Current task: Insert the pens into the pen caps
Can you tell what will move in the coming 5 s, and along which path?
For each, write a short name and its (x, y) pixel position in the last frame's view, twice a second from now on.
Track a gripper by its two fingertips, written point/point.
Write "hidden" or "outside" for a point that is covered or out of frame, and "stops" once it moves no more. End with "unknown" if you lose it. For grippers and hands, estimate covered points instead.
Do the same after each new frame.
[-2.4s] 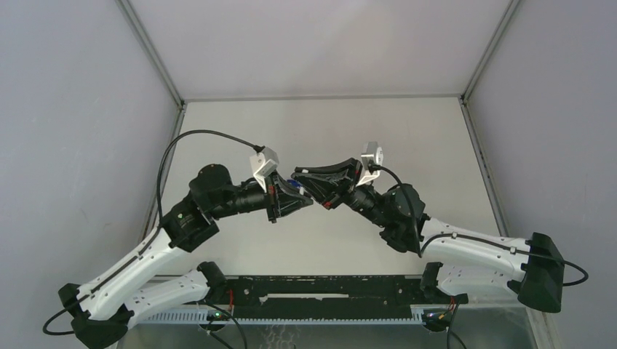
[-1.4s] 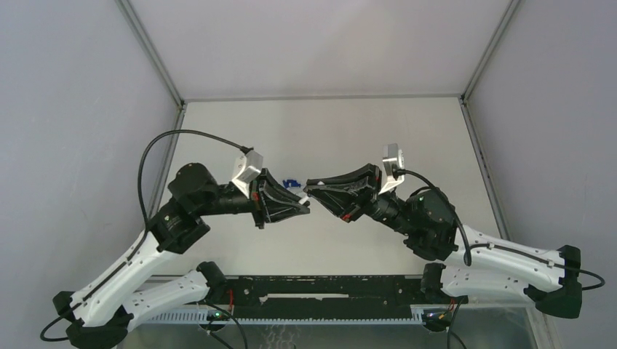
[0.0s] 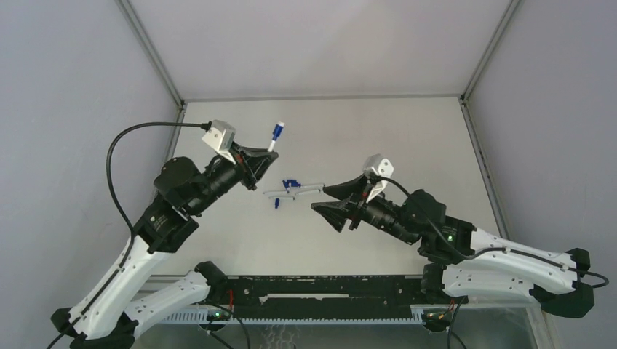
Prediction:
white pen: (272, 146) hidden hidden hidden hidden (244, 187) (245, 187) (247, 187) (246, 188) (244, 189) (238, 197)
blue pen cap: (278, 130) hidden hidden hidden hidden hidden hidden hidden hidden hidden (244, 191)
robot's left gripper: (277, 152)/(277, 152) (244, 168)/(244, 168) (243, 183)/(244, 183) (246, 185)/(247, 185) (245, 188)/(250, 187) (245, 190)/(253, 187) (242, 191)/(260, 185) (251, 188)/(262, 186) (250, 189)/(262, 186) (250, 189)/(260, 187) (239, 183)/(261, 179)
robot's right gripper: (312, 205)/(322, 190) (322, 221)/(333, 211) (329, 225)/(340, 215) stops

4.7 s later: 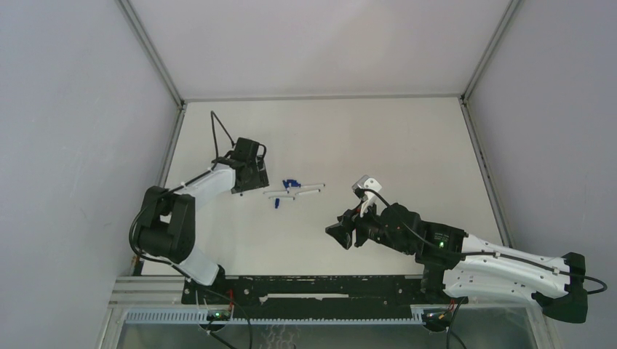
white pen: (243, 189) (236, 201) (231, 203) (231, 203) (232, 203) (235, 203) (238, 204) (244, 205) (254, 203) (259, 200) (264, 196)
robot's left gripper: (244, 189)/(263, 185) (237, 179)/(259, 174) (234, 174)/(257, 168) (231, 188)/(254, 180) (235, 195)/(255, 188) (242, 193)/(250, 190) (235, 197)/(256, 190) (243, 201)/(260, 196) (253, 200)/(257, 199) (258, 192)/(261, 192) (264, 190)/(267, 189)

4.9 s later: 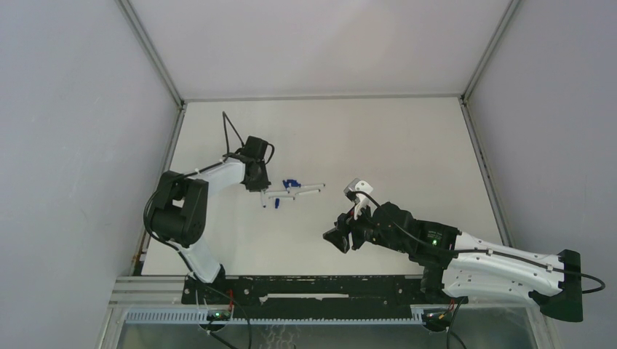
white pen: (311, 185) (311, 185) (311, 185) (311, 185) hidden (311, 185) (311, 185) (311, 185) (312, 185) (315, 184) (325, 183)
robot's left gripper: (262, 190)/(264, 189) (261, 190)/(266, 189) (253, 183)/(265, 180) (238, 164)/(254, 159) stops
robot's right gripper: (324, 234)/(335, 224) (324, 234)/(335, 224) (324, 230)/(335, 220) (312, 205)/(325, 197) (309, 186)/(318, 179) (310, 185)/(317, 177) (306, 183)/(312, 175) (307, 186)/(313, 178) (308, 186)/(313, 180) (314, 184)/(316, 182) (325, 182)/(327, 180)

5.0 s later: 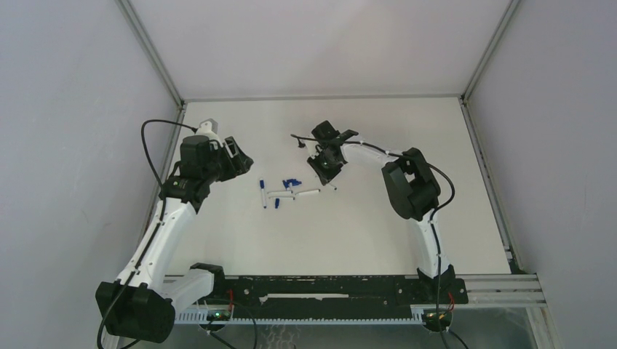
white pen: (325, 183) (325, 181) (325, 180) (344, 184) (331, 183) (318, 174) (314, 175) (313, 175) (313, 175) (286, 173) (255, 169)
robot's left gripper: (235, 167)/(251, 161) (235, 168)/(251, 162) (234, 168)/(252, 161) (249, 165)/(268, 161) (294, 181)/(310, 184) (306, 188)/(319, 191) (311, 184)/(320, 187) (317, 180)/(321, 180) (318, 180)/(320, 181) (313, 172)/(313, 172) (260, 159)/(260, 159)
robot's right gripper: (325, 182)/(327, 180) (324, 181)/(327, 178) (323, 180)/(324, 179) (340, 182)/(340, 182) (330, 177)/(330, 177) (318, 168)/(318, 168) (314, 170)/(314, 170) (313, 171)/(313, 171) (313, 169)/(313, 169) (315, 166)/(319, 165) (311, 174)/(317, 173)

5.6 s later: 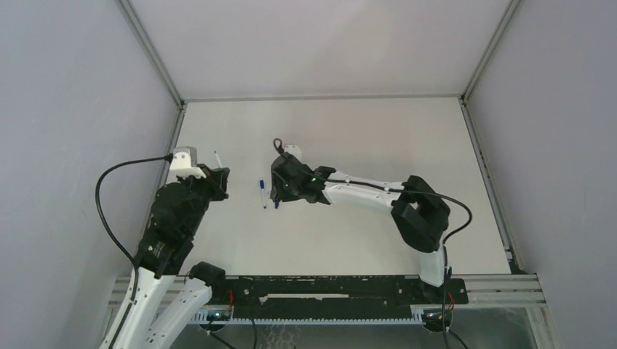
white pen: (221, 166) (219, 169) (218, 172) (217, 174) (218, 174) (242, 174) (264, 177) (261, 173) (259, 169) (265, 165) (293, 172)
blue pen cap: (277, 203) hidden hidden hidden hidden hidden (341, 236) (341, 235) (341, 235) (338, 201) (358, 167)
robot's left gripper: (227, 168)/(227, 168) (226, 176)/(226, 176) (225, 176)/(225, 176) (225, 176)/(225, 176) (225, 176)/(225, 176) (250, 179)/(250, 179) (267, 182)/(267, 182) (265, 177)/(265, 177) (264, 173)/(264, 173) (270, 169)/(270, 169) (301, 180)/(301, 180)
robot's right gripper: (272, 196)/(282, 194) (274, 203)/(282, 202) (274, 204)/(282, 202) (278, 202)/(282, 201) (292, 217)/(294, 217) (330, 237)/(331, 237) (340, 233)/(346, 232) (339, 232)/(346, 230) (341, 231)/(342, 230) (337, 197)/(338, 196) (363, 158)/(364, 158)

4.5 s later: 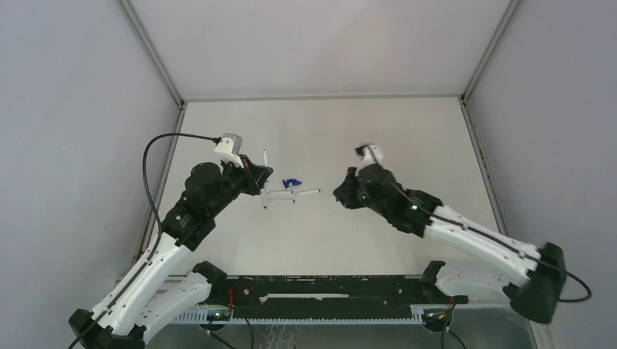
white pen: (266, 165) (297, 173) (325, 183) (335, 189) (336, 189) (336, 189) (336, 189) (336, 189) (335, 188) (335, 186) (332, 184)
blue pen cap: (337, 198) (358, 167) (356, 162) (352, 159) (347, 163) (345, 165) (344, 166) (343, 167) (341, 169) stops
robot's left gripper: (271, 169)/(271, 169) (304, 181)/(304, 181) (331, 190)/(331, 190) (339, 196)/(339, 196) (340, 196)/(340, 196) (340, 196)/(340, 196) (340, 196)/(340, 196) (340, 196)/(340, 196) (340, 194)/(340, 194) (340, 193)/(340, 193) (336, 190)/(336, 190)
robot's right gripper: (338, 191)/(339, 191) (363, 158)/(364, 158) (357, 156)/(358, 155) (353, 153)/(354, 153) (347, 158)/(348, 157) (346, 160)/(346, 159) (344, 161)/(345, 160) (344, 162)/(344, 161) (342, 164)/(342, 163) (341, 164)/(341, 164) (336, 165)/(336, 164)

